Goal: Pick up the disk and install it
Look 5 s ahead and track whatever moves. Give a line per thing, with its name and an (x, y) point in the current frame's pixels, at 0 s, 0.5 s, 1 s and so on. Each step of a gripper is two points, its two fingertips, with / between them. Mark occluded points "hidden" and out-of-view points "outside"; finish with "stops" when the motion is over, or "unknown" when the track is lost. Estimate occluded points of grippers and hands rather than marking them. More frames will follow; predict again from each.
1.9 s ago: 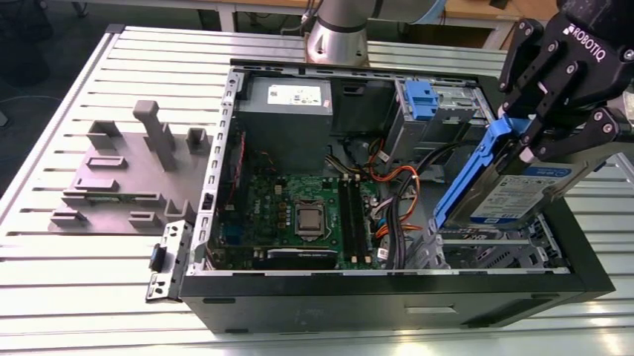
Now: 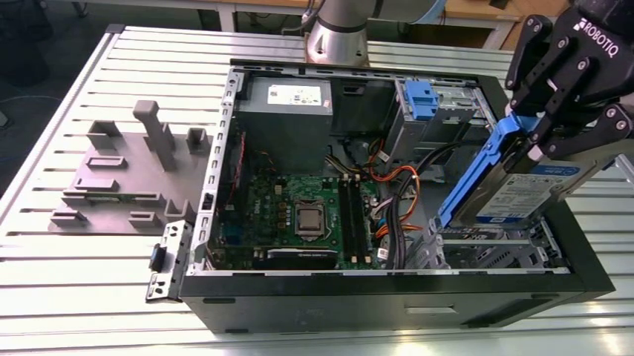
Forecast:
hard disk in blue caddy: (524, 174) (524, 175) (523, 177) (522, 179) (520, 181) (518, 183) (516, 186) (514, 188) (512, 190) stops
gripper: (504, 144)/(515, 166) (504, 146)/(515, 169) (504, 148)/(515, 171) (503, 151)/(515, 173) (503, 153)/(514, 175) (501, 155)/(513, 177) (500, 158)/(510, 180) (496, 163)/(507, 185) stops

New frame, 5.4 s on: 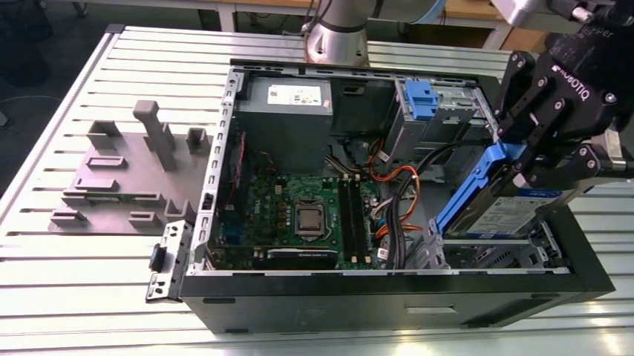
hard disk in blue caddy: (507, 195) (504, 199) (498, 205) (489, 217) (479, 229) (469, 240) (464, 247) stops
gripper: (493, 168)/(503, 190) (491, 172)/(501, 194) (490, 174)/(500, 196) (488, 172)/(501, 200) (484, 177)/(496, 205) (482, 189)/(488, 204) (480, 200)/(481, 202) (477, 205)/(477, 206) (474, 208)/(474, 209) (472, 210)/(473, 210) (469, 214)/(469, 214)

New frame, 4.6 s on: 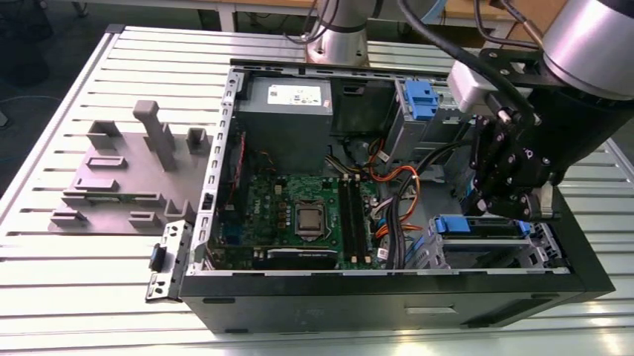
gripper: (472, 211)/(472, 211) (468, 214)/(469, 215) (468, 215)/(468, 216) (467, 215)/(468, 216) (468, 216)/(468, 216) (470, 216)/(470, 216) (470, 216)/(470, 216) (470, 216)/(470, 216) (472, 216)/(472, 216) (479, 216)/(480, 216) (488, 216)/(488, 216)

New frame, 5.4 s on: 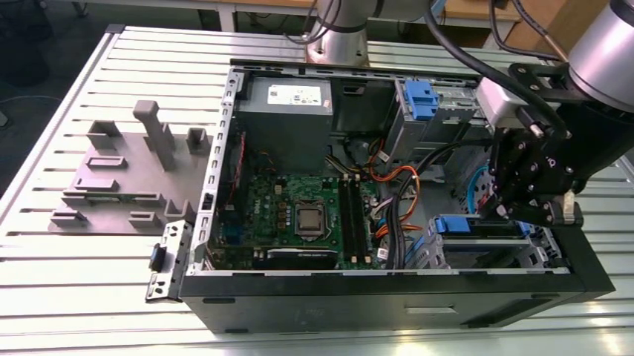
gripper: (490, 215)/(491, 216) (495, 212)/(495, 213) (502, 212)/(502, 212) (511, 210)/(511, 211) (514, 207)/(517, 213) (514, 207)/(517, 214) (514, 204)/(519, 216) (513, 199)/(519, 210) (512, 194)/(517, 205) (513, 190)/(519, 201) (516, 187)/(521, 198)

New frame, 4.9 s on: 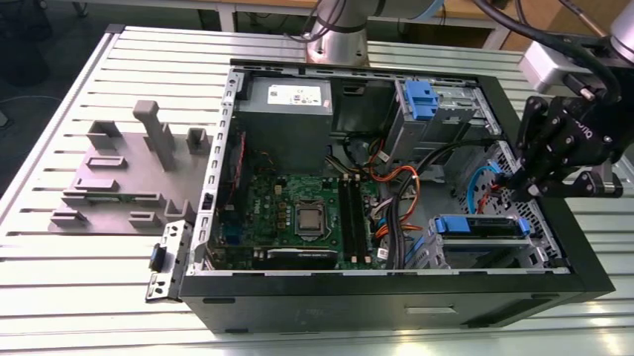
gripper: (515, 188)/(520, 199) (517, 185)/(522, 196) (518, 183)/(523, 194) (519, 181)/(524, 192) (523, 180)/(528, 191) stops

